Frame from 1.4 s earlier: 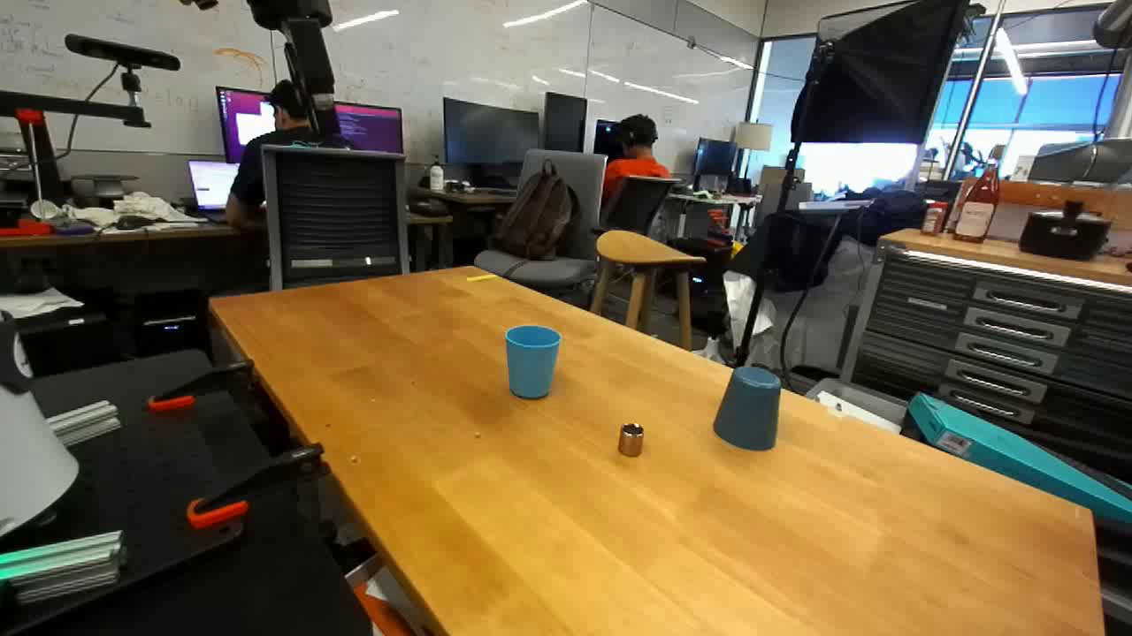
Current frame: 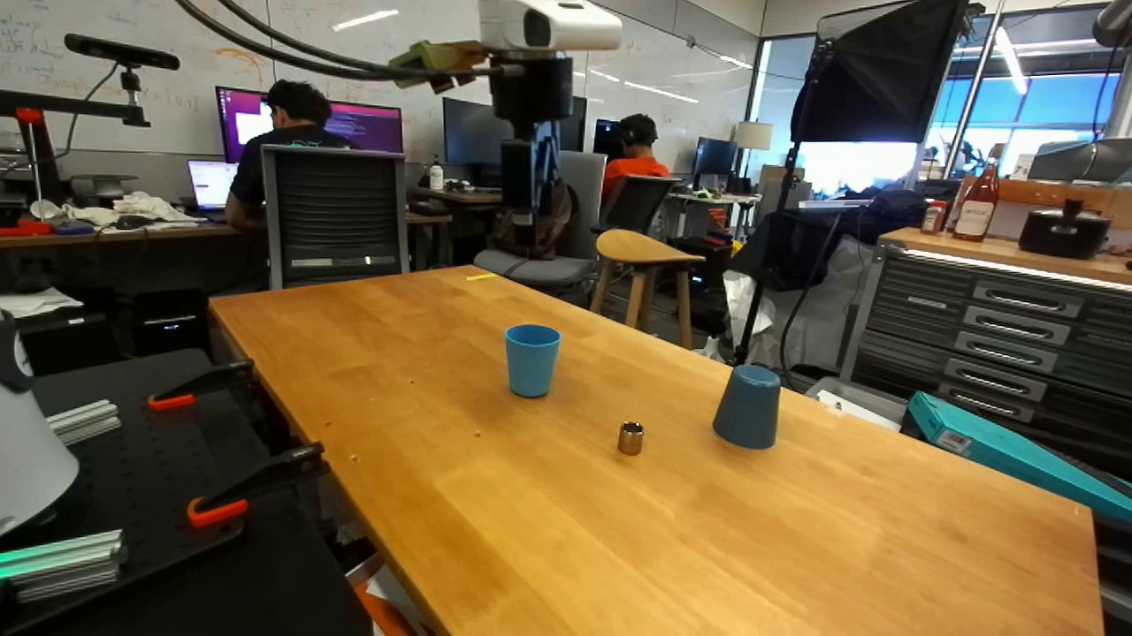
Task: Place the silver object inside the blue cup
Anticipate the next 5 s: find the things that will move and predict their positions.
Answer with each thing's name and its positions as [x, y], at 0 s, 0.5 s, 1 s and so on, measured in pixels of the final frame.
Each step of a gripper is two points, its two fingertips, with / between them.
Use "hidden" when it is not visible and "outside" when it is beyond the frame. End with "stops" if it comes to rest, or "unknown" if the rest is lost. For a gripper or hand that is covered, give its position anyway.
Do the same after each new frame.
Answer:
small silver metal cylinder: [631, 438] [625, 434] [619, 429] [612, 425] [602, 419] [593, 413] [587, 410] [587, 409] [587, 408] [589, 325] [532, 246]
gripper: [526, 247]/[541, 218] [613, 362]/[635, 325] [641, 455]/[665, 419] [618, 442]/[648, 413] [576, 428]/[613, 406] [559, 418]/[587, 403] [553, 416]/[580, 403] [561, 415]/[601, 393] [573, 421]/[590, 410] [579, 343]/[590, 333] [527, 260]/[536, 252]

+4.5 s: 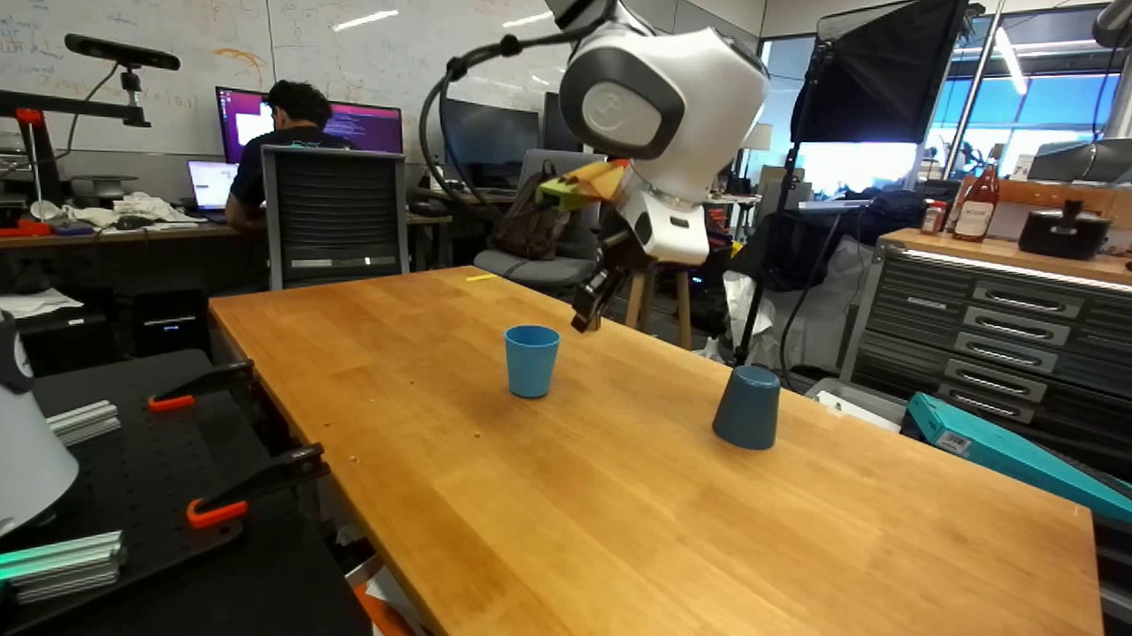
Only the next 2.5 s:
small silver metal cylinder: [589, 318] [532, 249] [522, 293] [529, 329] hidden hidden
gripper: [578, 333]/[588, 323] [524, 262]/[534, 254] [510, 305]/[521, 297] [520, 341]/[532, 332] [516, 350]/[540, 332] [528, 337]/[531, 334]

